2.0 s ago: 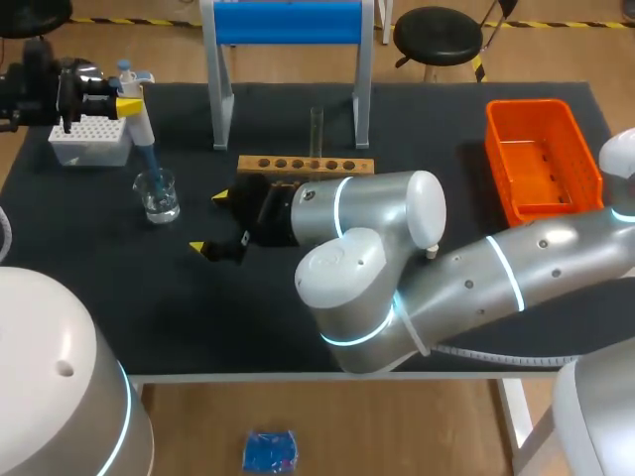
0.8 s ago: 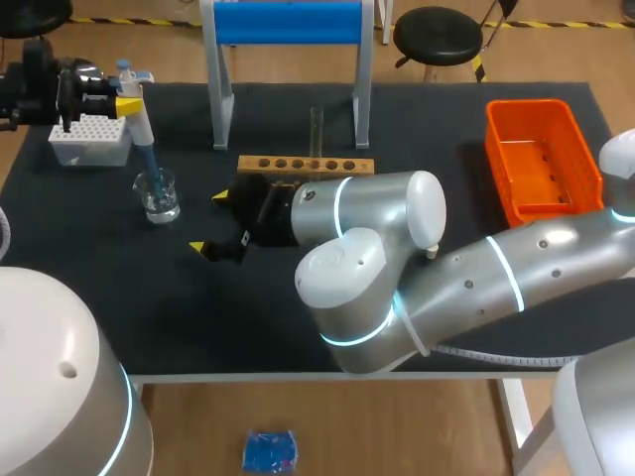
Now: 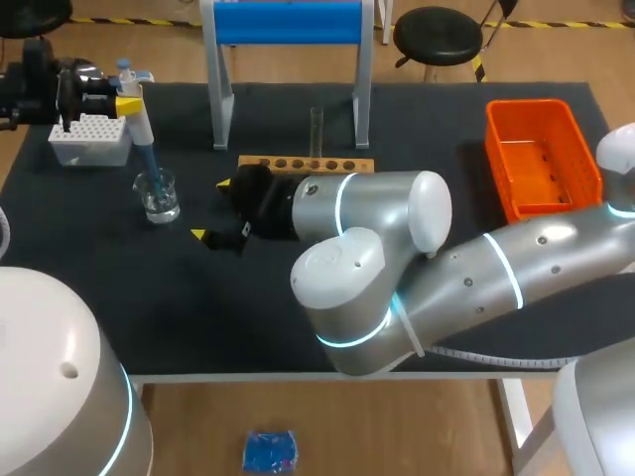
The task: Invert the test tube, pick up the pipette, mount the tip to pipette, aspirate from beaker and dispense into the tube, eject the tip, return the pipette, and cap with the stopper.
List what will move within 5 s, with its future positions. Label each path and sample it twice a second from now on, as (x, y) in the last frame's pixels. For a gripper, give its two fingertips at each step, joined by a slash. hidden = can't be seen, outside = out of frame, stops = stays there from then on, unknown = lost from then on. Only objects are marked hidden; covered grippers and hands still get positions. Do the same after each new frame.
robot's right gripper: (193, 233)/(215, 192) (190, 205)/(216, 163) (200, 169)/(227, 123) (222, 123)/(250, 76) (219, 86)/(241, 36) (196, 69)/(204, 20) (174, 52)/(183, 9) (167, 53)/(177, 12) (161, 56)/(172, 17) (136, 36)/(141, 21) (124, 37)/(124, 37)

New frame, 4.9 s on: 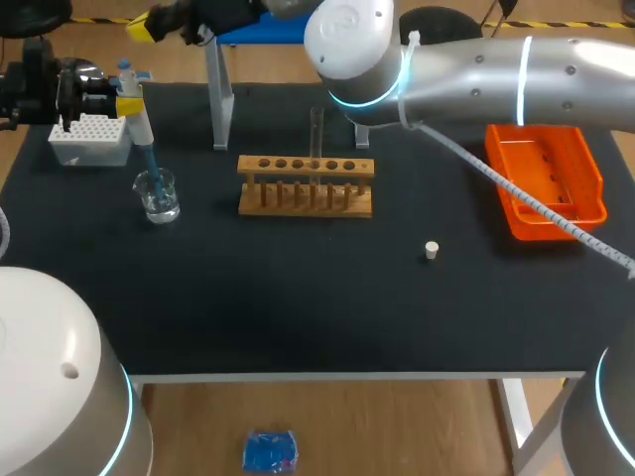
robot's right gripper: (127, 34)/(127, 34) (117, 47)/(117, 47) (115, 52)/(115, 51) (116, 56)/(117, 56) (117, 61)/(117, 60) (118, 65)/(118, 65) (120, 74)/(120, 74) (112, 55)/(112, 54) (119, 31)/(128, 3) (221, 37)/outside (326, 66)/(338, 25)

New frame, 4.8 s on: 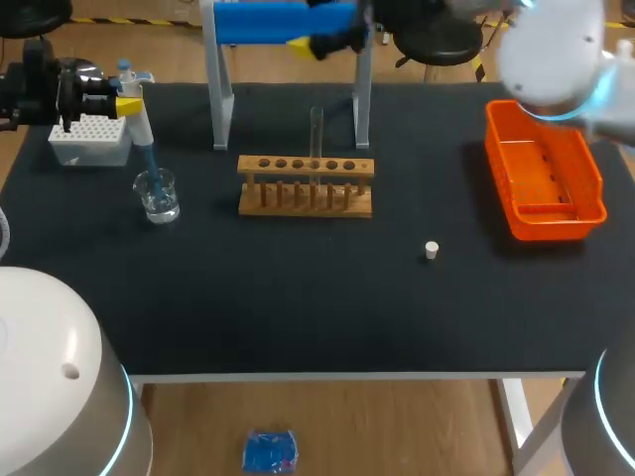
white and blue pipette: (139, 121) (139, 121) (139, 121) (139, 121) (139, 121) (139, 121) (139, 121) (139, 121) (139, 121) (137, 112) (133, 85)
robot's left gripper: (142, 91)/(142, 101) (142, 91)/(142, 101) (142, 91)/(142, 101) (142, 91)/(142, 101) (142, 91)/(142, 101) (142, 91)/(142, 101) (142, 91)/(142, 101) (142, 91)/(142, 101) (142, 91)/(142, 101) (141, 88)/(141, 97) (138, 51)/(138, 61)
robot's right gripper: (291, 48)/(304, 7) (357, 90)/(367, 48) (346, 106)/(350, 65) (357, 115)/(360, 76) (359, 131)/(359, 93) (362, 137)/(362, 99) (360, 138)/(360, 100) stops

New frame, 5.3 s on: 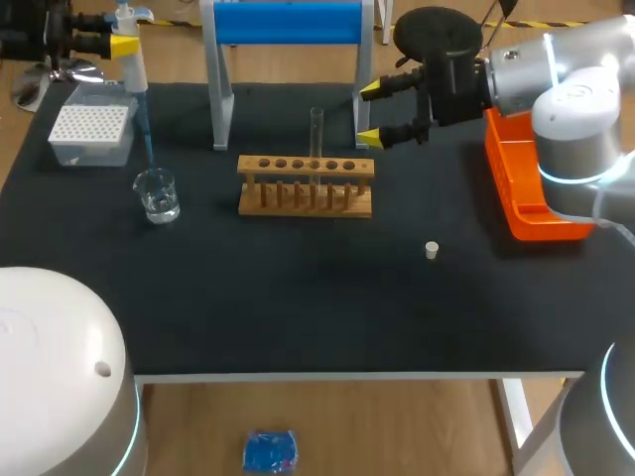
white and blue pipette: (132, 64) (132, 61) (133, 57) (174, 34) (247, 15) (292, 13) (302, 14) (309, 17) (315, 20) (318, 21) (320, 23)
robot's left gripper: (139, 30)/(139, 40) (137, 27)/(138, 37) (137, 28)/(138, 38) outside outside outside outside outside outside outside outside

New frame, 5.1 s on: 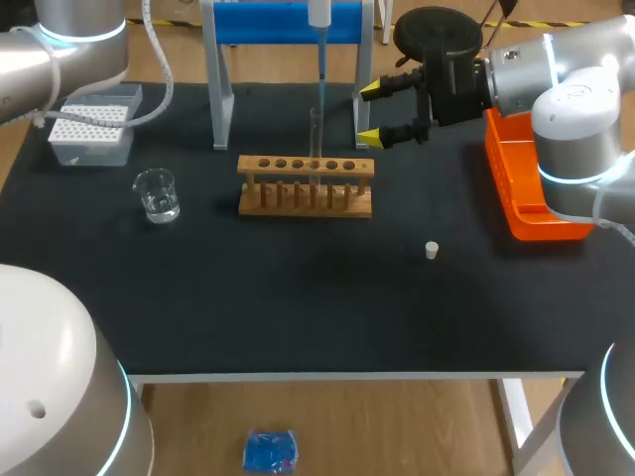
white and blue pipette: (320, 23) (316, 26) (311, 27) (313, 27) (313, 28) (314, 30) (315, 32) (315, 34) (315, 36) stops
robot's left gripper: outside outside outside outside outside outside outside outside outside outside/(323, 3) outside/(321, 8)

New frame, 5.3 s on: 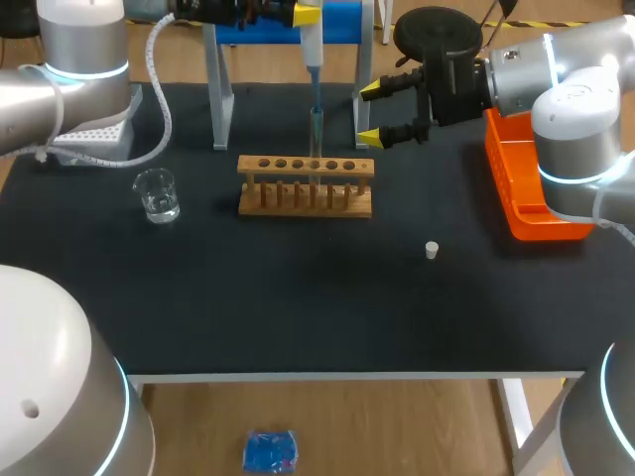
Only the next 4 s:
robot's right gripper: (356, 137)/(357, 99) (356, 137)/(357, 99) (356, 137)/(357, 99) (356, 137)/(357, 99) (356, 137)/(357, 99) (384, 94)/(392, 53) (407, 27)/outside (399, 9)/outside (398, 9)/outside

